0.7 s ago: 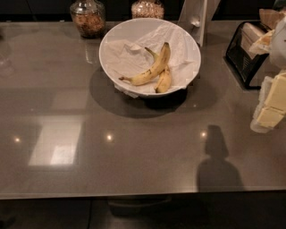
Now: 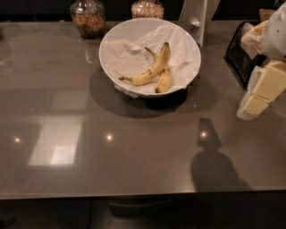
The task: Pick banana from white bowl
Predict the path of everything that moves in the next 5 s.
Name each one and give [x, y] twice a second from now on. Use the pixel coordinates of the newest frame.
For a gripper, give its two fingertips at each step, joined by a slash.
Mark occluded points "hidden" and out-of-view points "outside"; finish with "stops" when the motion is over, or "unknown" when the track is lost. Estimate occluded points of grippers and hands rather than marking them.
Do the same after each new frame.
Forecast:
robot gripper: [244, 117]/[243, 40] [222, 96]/[223, 28] [200, 75]/[202, 17] [185, 66]/[187, 18] [173, 66]/[174, 23] [169, 70]/[168, 30] [165, 72]/[165, 35] [162, 72]/[164, 40] [159, 72]/[163, 46] [158, 68]/[158, 57] [159, 68]/[158, 58]

